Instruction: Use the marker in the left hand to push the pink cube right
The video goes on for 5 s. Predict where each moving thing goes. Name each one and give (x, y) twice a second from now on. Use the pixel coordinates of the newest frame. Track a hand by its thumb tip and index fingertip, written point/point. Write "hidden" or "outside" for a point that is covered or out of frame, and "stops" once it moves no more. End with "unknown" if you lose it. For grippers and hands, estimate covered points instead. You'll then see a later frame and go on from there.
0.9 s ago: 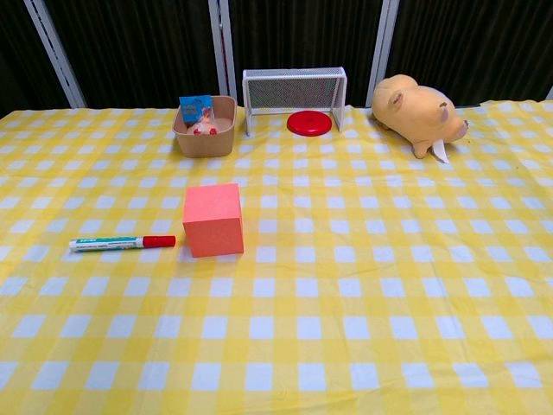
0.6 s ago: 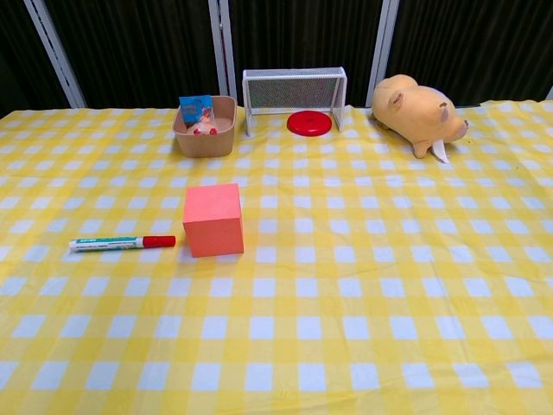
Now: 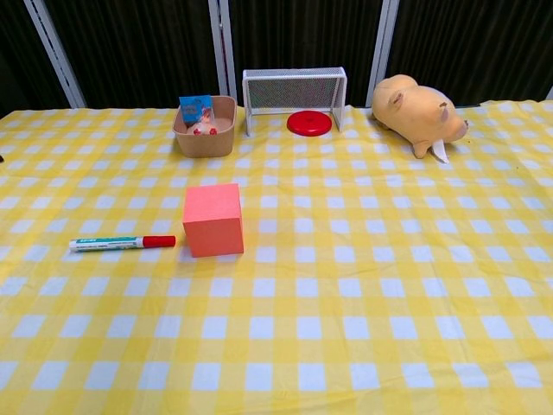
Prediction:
marker with red cap: (123, 244) (123, 244) (123, 244) (123, 243) (121, 236) (118, 228) (161, 232) (199, 227) (206, 227) (224, 228) (255, 228)
pink cube: (213, 220) (213, 220) (213, 220) (213, 220) (213, 220) (213, 220) (242, 220) (278, 220) (285, 221) (303, 222) (335, 222)
left robot hand: (0, 230)/(3, 160) (60, 239)/(63, 211) (92, 245)/(96, 228) (107, 250)/(109, 236) (107, 244)/(108, 231) (105, 237)/(104, 224) (152, 240)/(151, 227) (183, 234)/(182, 221) (189, 235)/(188, 222) (207, 236)/(206, 223) (237, 236)/(237, 223)

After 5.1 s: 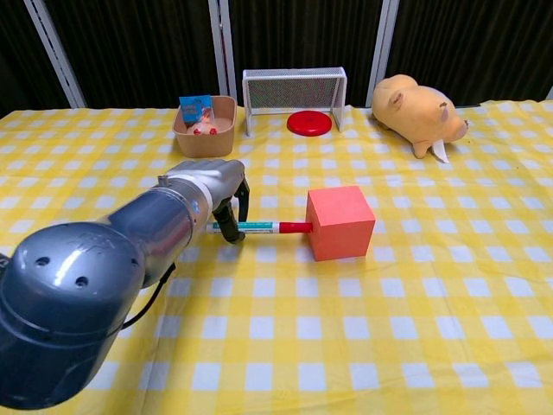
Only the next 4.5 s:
marker with red cap: (259, 227) (257, 227) (271, 227) (314, 230) (318, 231) (243, 221) (147, 213) (126, 224) (130, 231) (130, 233)
pink cube: (340, 222) (346, 221) (355, 221) (393, 223) (411, 224) stops
left robot hand: (242, 236)/(241, 223) (243, 234)/(242, 221) (256, 236)/(256, 221) (296, 238)/(296, 223) (300, 241)/(300, 225) (229, 230)/(229, 216) (132, 221)/(132, 208) (102, 230)/(105, 212) (69, 229)/(82, 179) (29, 221)/(52, 130)

